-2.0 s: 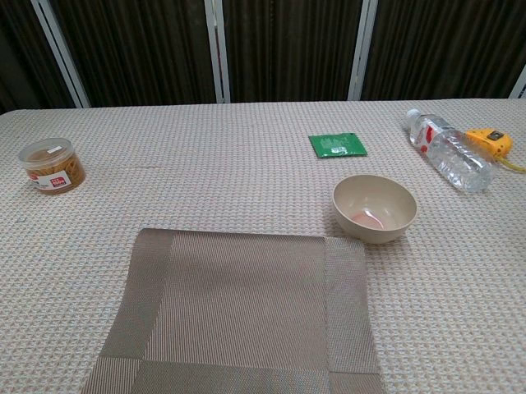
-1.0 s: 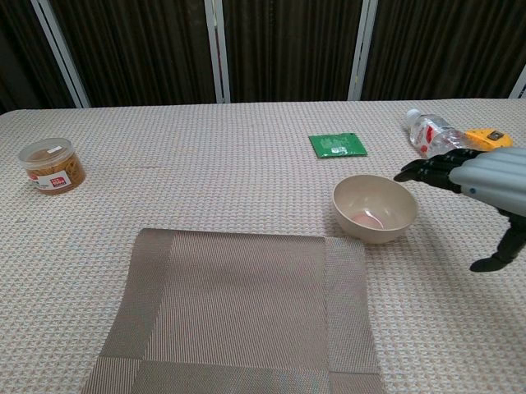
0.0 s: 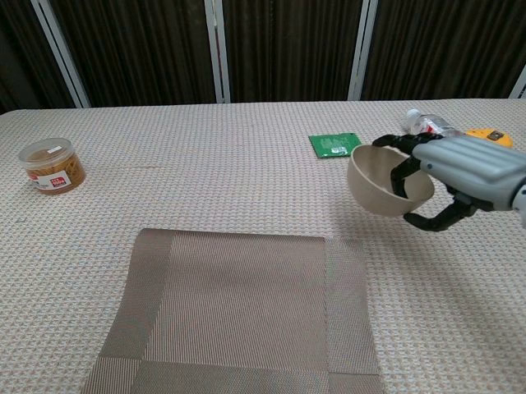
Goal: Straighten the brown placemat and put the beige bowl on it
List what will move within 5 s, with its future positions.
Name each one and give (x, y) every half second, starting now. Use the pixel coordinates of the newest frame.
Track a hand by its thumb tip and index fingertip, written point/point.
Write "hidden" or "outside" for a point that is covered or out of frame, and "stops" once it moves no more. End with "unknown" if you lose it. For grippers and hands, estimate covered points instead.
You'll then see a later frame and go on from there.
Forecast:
beige bowl: (390, 181) (524, 170) hidden (524, 225) stops
left robot hand: outside outside outside outside outside (16, 376)/(51, 331) (58, 391)/(101, 370) (76, 392)/(116, 378) (88, 392)/(110, 386) (100, 389)/(112, 385) (118, 359)/(124, 355)

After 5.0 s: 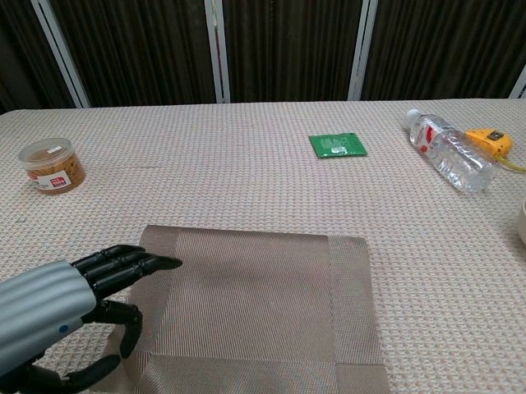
brown placemat: (249, 313) (246, 309) (247, 245) (210, 253) (213, 259) stops
left robot hand: (118, 359)/(124, 355) (169, 233)/(173, 228) (143, 102)/(144, 94) (91, 122)/(95, 89) outside outside outside outside outside outside outside
right robot hand: outside outside outside outside outside (501, 309)/(391, 217) (431, 332)/(327, 254) (380, 342)/(283, 269) (359, 340)/(272, 268) (346, 322)/(278, 264) (335, 310)/(307, 289)

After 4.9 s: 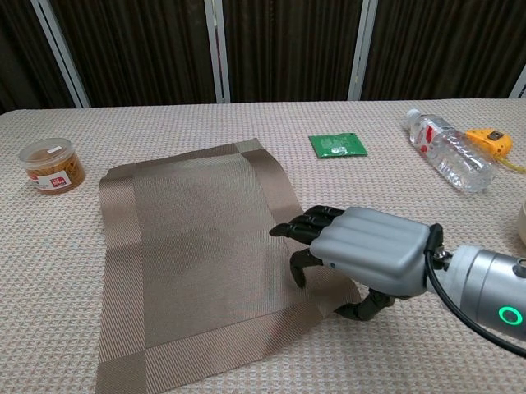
brown placemat: (212, 259) (212, 264) (339, 277) (379, 250) (373, 238) stops
left robot hand: outside outside outside outside outside outside (113, 235)/(150, 192) (161, 246)/(190, 213) (185, 259)/(209, 236) (195, 262)/(217, 246) (205, 265)/(221, 255)
right robot hand: (336, 310)/(302, 286) (331, 308)/(328, 303) (474, 249)/(465, 243) (483, 168)/(467, 161) (516, 121)/(414, 83) outside outside outside outside outside outside

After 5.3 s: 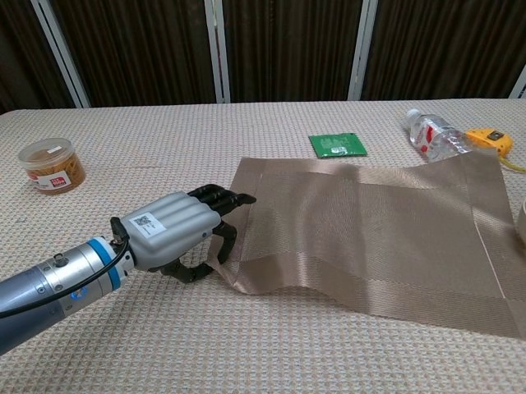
beige bowl: (524, 227) (524, 227) (524, 227) (524, 227) (524, 227) (524, 227) (524, 227) (524, 227) (524, 227) (524, 201) (455, 171)
brown placemat: (376, 239) (378, 239) (290, 248) (249, 263) (233, 269) stops
left robot hand: (211, 267)/(221, 261) (209, 247)/(215, 245) (101, 243)/(110, 239) (50, 291)/(65, 285) (23, 311)/(53, 290) (4, 276)/(10, 241) outside outside outside outside outside

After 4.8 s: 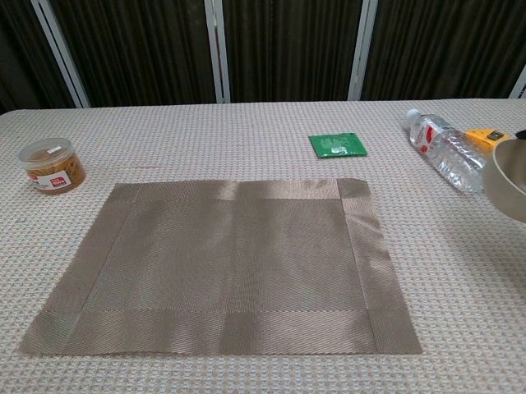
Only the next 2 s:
beige bowl: (524, 181) (348, 156) (254, 198) (255, 216) (263, 218)
right robot hand: (524, 223)/(524, 201) (372, 198)/(374, 179) (279, 229)/(277, 213) (289, 240)/(269, 211) (324, 223)/(256, 135)

